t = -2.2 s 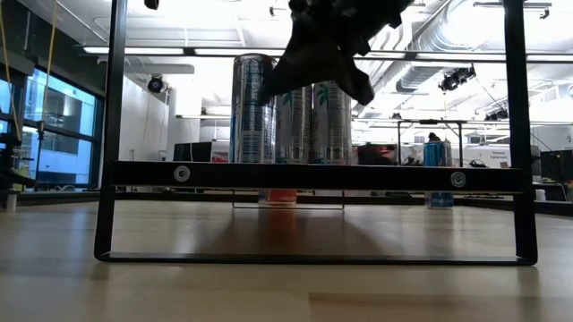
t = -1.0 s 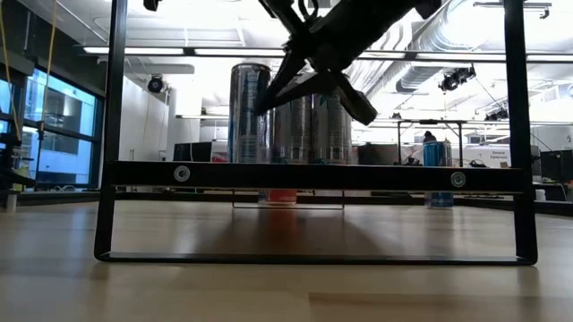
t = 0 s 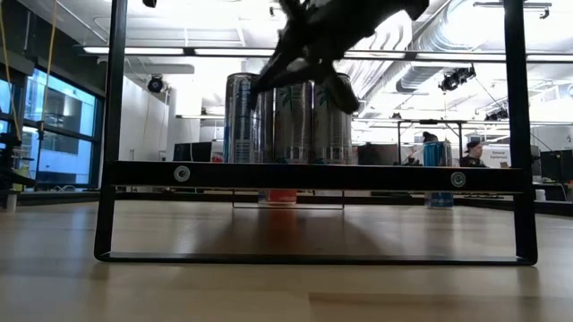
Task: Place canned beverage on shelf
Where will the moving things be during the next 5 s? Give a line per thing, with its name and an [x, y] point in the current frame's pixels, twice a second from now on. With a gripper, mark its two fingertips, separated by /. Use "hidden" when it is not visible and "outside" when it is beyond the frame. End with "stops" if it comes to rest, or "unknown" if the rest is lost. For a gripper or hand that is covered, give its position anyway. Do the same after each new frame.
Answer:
robot's right gripper: [253, 90]/[253, 90] [334, 39]/[334, 39] [386, 59]/[386, 59] outside outside outside outside outside outside outside [371, 13]/[395, 37]

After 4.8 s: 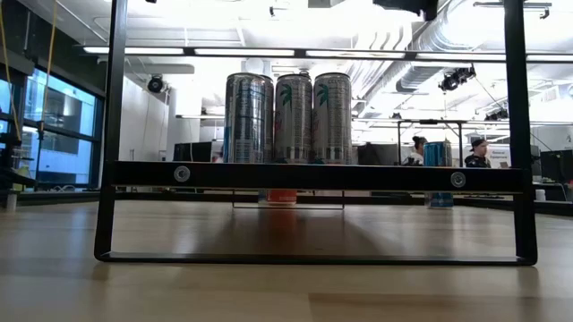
light blue Red Bull can: [438, 174] [438, 174] [438, 174] [438, 174] [438, 174] [438, 157] [425, 83] hidden hidden hidden hidden
robot's right gripper: outside/[372, 2] [404, 75]/[439, 76] [425, 138]/[463, 136] [418, 151]/[456, 151] [417, 167]/[452, 165] [425, 159]/[445, 158] [411, 63]/[428, 67] outside outside outside outside

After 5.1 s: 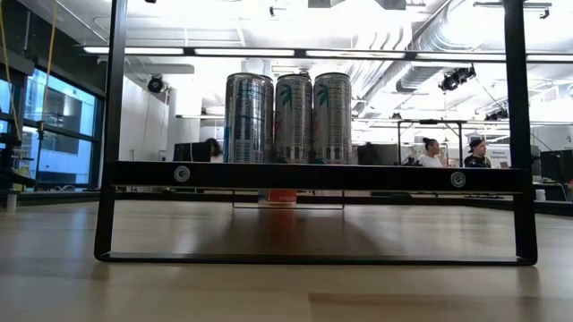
robot's right gripper: outside outside/[321, 21] [314, 83]/[314, 92] [297, 95]/[302, 105] [299, 97]/[305, 109] [299, 97]/[305, 109] [299, 96]/[307, 111] [299, 96]/[308, 112] [297, 77]/[306, 98] outside/[322, 20] outside

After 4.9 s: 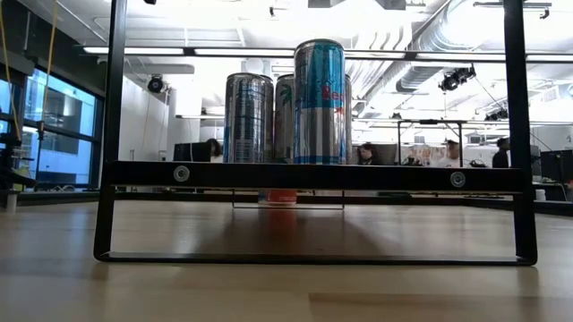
light blue Red Bull can: [320, 107] [320, 107] [320, 107] [320, 107] [320, 107] [320, 107] [320, 107] [320, 107] [320, 107] [324, 104] [326, 96]
robot's right gripper: outside outside outside outside outside [345, 37]/[287, 40] [348, 63]/[290, 67] [350, 77]/[290, 80] [341, 78]/[296, 80] [332, 74]/[299, 77] [318, 62]/[325, 78]

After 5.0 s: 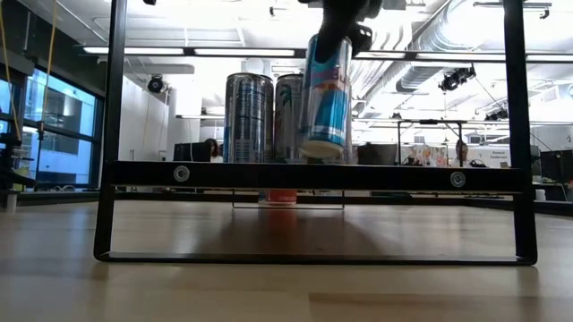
light blue Red Bull can: [326, 96] [331, 105] [329, 111] [324, 111] [327, 119] stops
robot's right gripper: [318, 62]/[325, 78] [322, 73]/[331, 85] [320, 81]/[327, 92] [315, 78]/[323, 90] [315, 77]/[323, 90] [316, 76]/[322, 90] [328, 61]/[324, 89] [331, 33]/[326, 61] outside/[305, 9] [356, 48]/[300, 41] [350, 75]/[293, 66]

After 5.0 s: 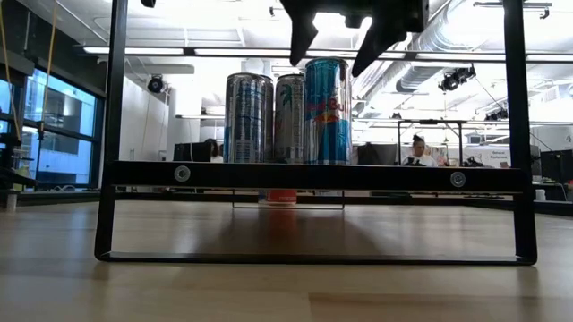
light blue Red Bull can: [327, 117] [327, 117] [324, 117] [305, 78] [297, 69] [302, 98] [306, 116] [310, 125] stops
robot's right gripper: [350, 75]/[293, 66] [345, 88]/[295, 82] [336, 88]/[299, 83] [327, 72]/[298, 69] [296, 25]/[301, 45] [299, 71]/[310, 80] [297, 77]/[309, 85] [287, 69]/[299, 79] [300, 24]/[303, 39] [370, 61]/[371, 63] [351, 110]/[351, 110]

